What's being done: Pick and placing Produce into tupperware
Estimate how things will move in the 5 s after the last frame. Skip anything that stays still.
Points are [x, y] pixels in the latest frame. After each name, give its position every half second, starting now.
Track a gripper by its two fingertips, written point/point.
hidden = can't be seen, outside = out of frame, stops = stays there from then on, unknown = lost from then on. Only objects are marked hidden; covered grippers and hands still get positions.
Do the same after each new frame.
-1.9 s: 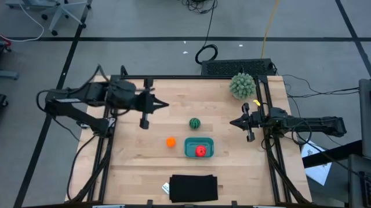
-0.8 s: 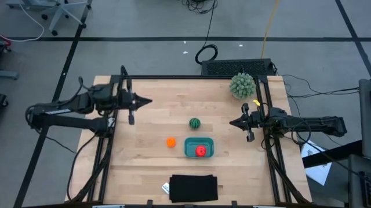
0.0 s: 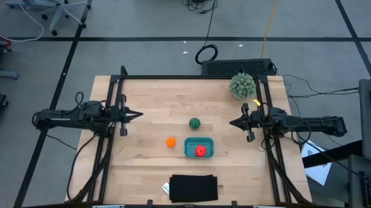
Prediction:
robot's right gripper: [230, 123]/[230, 123] [230, 123]/[230, 123] [230, 122]/[230, 122] [230, 115]/[230, 115] [223, 109]/[223, 109] [206, 104]/[206, 104] [193, 97]/[193, 97] [186, 89]/[186, 89] [190, 91]/[190, 91] [187, 95]/[187, 92] [183, 96]/[183, 92]

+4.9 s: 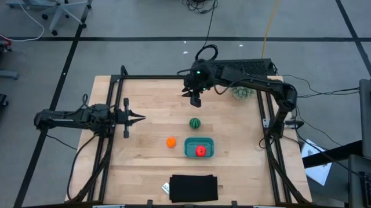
green toy watermelon: [195, 123] [195, 123] [195, 123] [195, 123] [195, 123] [195, 123] [194, 123] [193, 123] [193, 126] [192, 129] [191, 131]
robot's right gripper: [183, 95]/[183, 91] [188, 102]/[188, 97] [191, 110]/[188, 96] [197, 118]/[187, 108] [201, 123]/[190, 115] [201, 124]/[189, 117] [199, 126]/[188, 119] stops

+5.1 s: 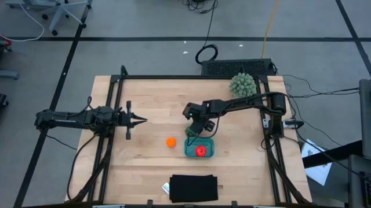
robot's right gripper: [196, 125]/[187, 119] [197, 127]/[188, 119] [194, 132]/[184, 122] [189, 135]/[181, 123] [181, 135]/[175, 123] [185, 137]/[179, 125] [186, 134]/[182, 122] [189, 136]/[186, 124] [190, 137]/[187, 125] stops

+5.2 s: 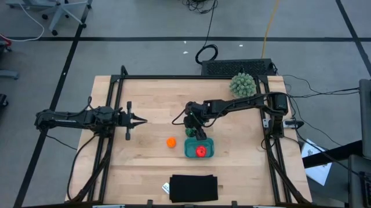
green toy watermelon: [191, 132] [198, 130] [203, 128] [209, 126] [213, 125] [211, 126] stops
robot's right gripper: [189, 134]/[187, 127] [189, 132]/[187, 126] [193, 126]/[192, 117] [202, 124]/[204, 112] [213, 119]/[210, 107] [216, 126]/[210, 114] [212, 126]/[205, 115] [211, 129]/[204, 118] stops

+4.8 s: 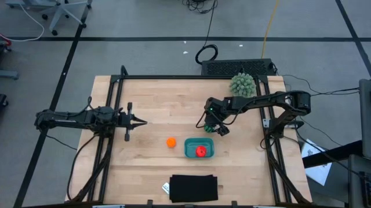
green toy watermelon: [209, 127] [208, 127] [208, 127] [206, 124] [204, 122] [202, 122] [200, 121] [198, 127] [198, 130] [197, 131] [195, 135]
robot's right gripper: [211, 132]/[204, 120] [210, 131]/[205, 122] [209, 130]/[204, 121] [208, 127]/[204, 118] [205, 124]/[200, 115] [205, 124]/[201, 115] [202, 124]/[198, 114] [202, 133]/[197, 123] [201, 133]/[197, 122] [198, 138]/[194, 127] [196, 145]/[191, 133]

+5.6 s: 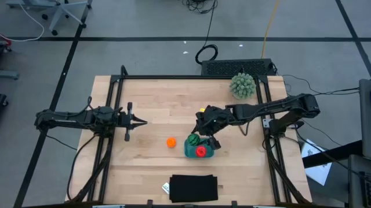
green toy watermelon: [194, 139] [193, 142] [193, 144] [191, 145] [192, 146] stops
red toy tomato: [201, 151] [201, 151] [201, 151] [201, 151] [201, 152] [204, 152] [207, 151] stops
robot's right gripper: [197, 144]/[192, 133] [197, 146]/[190, 136] [197, 147]/[189, 139] [195, 149]/[188, 141] [196, 149]/[189, 141] [197, 148]/[189, 141] stops

